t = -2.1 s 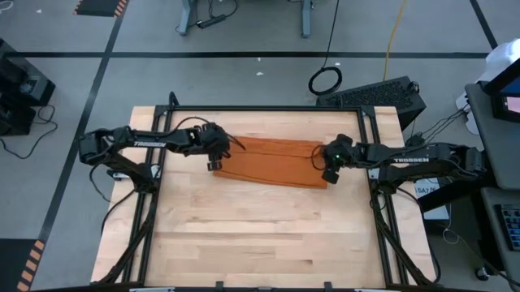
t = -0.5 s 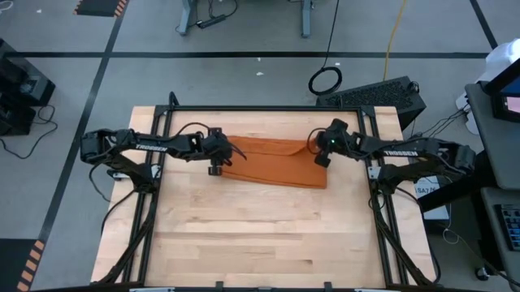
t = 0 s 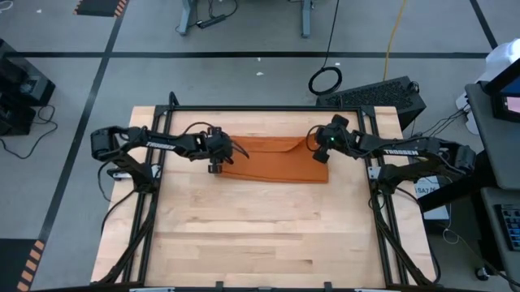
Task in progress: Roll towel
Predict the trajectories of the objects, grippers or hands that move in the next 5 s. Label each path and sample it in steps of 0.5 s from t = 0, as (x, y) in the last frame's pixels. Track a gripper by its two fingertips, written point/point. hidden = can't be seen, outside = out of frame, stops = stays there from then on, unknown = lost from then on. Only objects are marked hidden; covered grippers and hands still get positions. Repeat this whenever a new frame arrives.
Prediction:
robot's left gripper: (224, 144)/(224, 153) (224, 143)/(225, 151) (225, 145)/(225, 148) (223, 148)/(223, 149) (218, 161)/(218, 162) (212, 154)/(212, 155) (210, 174)/(209, 175) (212, 161)/(213, 161) (218, 150)/(218, 151) (217, 146)/(217, 147) (221, 148)/(221, 149)
robot's right gripper: (318, 134)/(318, 134) (316, 138)/(316, 138) (316, 140)/(316, 140) (310, 151)/(310, 151) (308, 161)/(308, 161) (316, 157)/(316, 157) (318, 181)/(318, 181) (320, 165)/(320, 165) (320, 154)/(320, 154) (318, 150)/(318, 150) (318, 149)/(318, 149)

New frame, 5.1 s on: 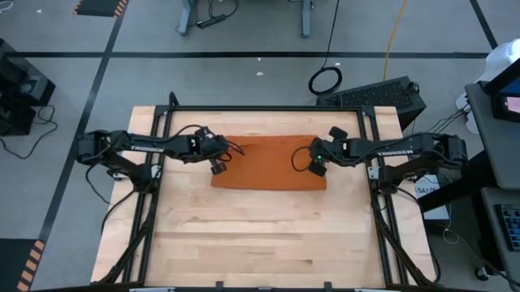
orange towel: (268, 163) (269, 161) (271, 157) stops
robot's left gripper: (220, 148)/(220, 148) (219, 142)/(220, 143) (219, 141)/(219, 142) (219, 145)/(219, 146) (221, 149)/(221, 150) (220, 146)/(220, 146) (220, 146)/(220, 146) (221, 139)/(222, 142) (220, 140)/(224, 147) (236, 154)/(239, 162) (227, 165)/(229, 172)
robot's right gripper: (318, 148)/(318, 148) (320, 142)/(320, 142) (321, 134)/(321, 134) (318, 134)/(318, 134) (319, 127)/(319, 127) (321, 126)/(321, 126) (320, 127)/(320, 127) (320, 126)/(323, 122) (315, 134)/(319, 128) (298, 157)/(299, 153) (308, 164)/(308, 164)

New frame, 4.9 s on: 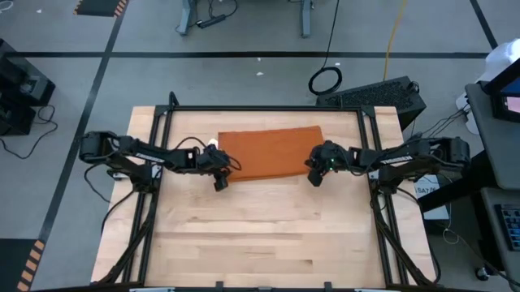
orange towel: (273, 154) (272, 157) (270, 160) (268, 163) (267, 165) (267, 165) (266, 166) (266, 167) (266, 167) (266, 167) (267, 173)
robot's left gripper: (228, 164)/(231, 171) (221, 162)/(223, 170) (237, 169)/(239, 177) (228, 174)/(229, 181) (228, 169)/(229, 177) (226, 176)/(228, 183) (220, 156)/(223, 164) (222, 151)/(224, 159) (225, 162)/(228, 170) (217, 159)/(221, 166) (223, 144)/(228, 150)
robot's right gripper: (305, 163)/(305, 163) (310, 172)/(310, 172) (295, 169)/(295, 169) (295, 180)/(295, 180) (280, 186)/(280, 186) (285, 175)/(285, 175) (281, 187)/(281, 187) (271, 176)/(271, 176) (266, 147)/(266, 147) (268, 147)/(268, 147) (274, 155)/(274, 155)

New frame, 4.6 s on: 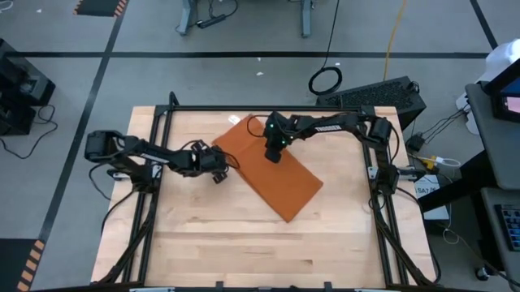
robot's left gripper: (216, 153)/(221, 160) (223, 141)/(227, 148) (229, 160)/(232, 167) (234, 160)/(236, 168) (232, 146)/(235, 153) (230, 139)/(234, 146) (230, 146)/(233, 153) (227, 143)/(230, 150) (235, 170)/(237, 178) (240, 202)/(239, 212) (237, 218)/(233, 237)
robot's right gripper: (273, 148)/(273, 148) (276, 155)/(276, 155) (288, 175)/(288, 175) (294, 199)/(294, 199) (287, 204)/(287, 204) (279, 202)/(279, 202) (286, 208)/(286, 208) (281, 210)/(281, 210) (286, 226)/(286, 226) (282, 234)/(282, 234) (277, 238)/(276, 234)

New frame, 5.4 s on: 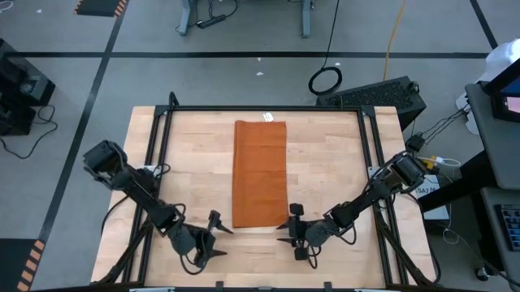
robot's left gripper: (234, 234)/(227, 254) (236, 223)/(232, 238) (237, 222)/(233, 237) (235, 219)/(230, 232) (238, 215)/(234, 229) (236, 222)/(234, 226) (237, 223)/(236, 224) (237, 221)/(237, 222) (237, 221)/(237, 222) (236, 228)/(236, 229) (235, 232)/(235, 233)
robot's right gripper: (277, 239)/(277, 229) (276, 241)/(275, 231) (277, 246)/(276, 234) (275, 247)/(274, 235) (274, 244)/(274, 233) (274, 243)/(274, 232) (279, 235)/(280, 224) (282, 228)/(284, 218) (285, 225)/(286, 218) (286, 226)/(286, 226) (284, 232)/(284, 232)

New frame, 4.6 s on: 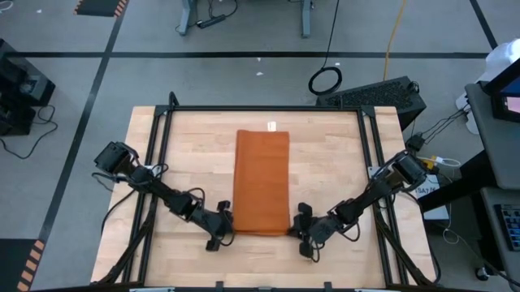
orange towel: (262, 182) (265, 183) (259, 193) (260, 196) (260, 200) (261, 200) (260, 200) (261, 188) (262, 174) (262, 171) (261, 163)
robot's left gripper: (236, 234)/(236, 234) (236, 233)/(236, 233) (233, 234)/(233, 235) (229, 247)/(229, 248) (229, 250)/(229, 251) (230, 249)/(230, 250) (231, 250)/(231, 250) (235, 207)/(235, 208) (235, 164)/(235, 164) (237, 178)/(237, 178) (235, 153)/(235, 154)
robot's right gripper: (286, 233)/(286, 233) (284, 233)/(284, 233) (284, 235)/(284, 235) (285, 247)/(285, 247) (288, 249)/(288, 249) (288, 248)/(288, 247) (287, 249)/(287, 248) (285, 205)/(285, 205) (284, 161)/(284, 161) (281, 168)/(281, 168) (280, 146)/(280, 146)

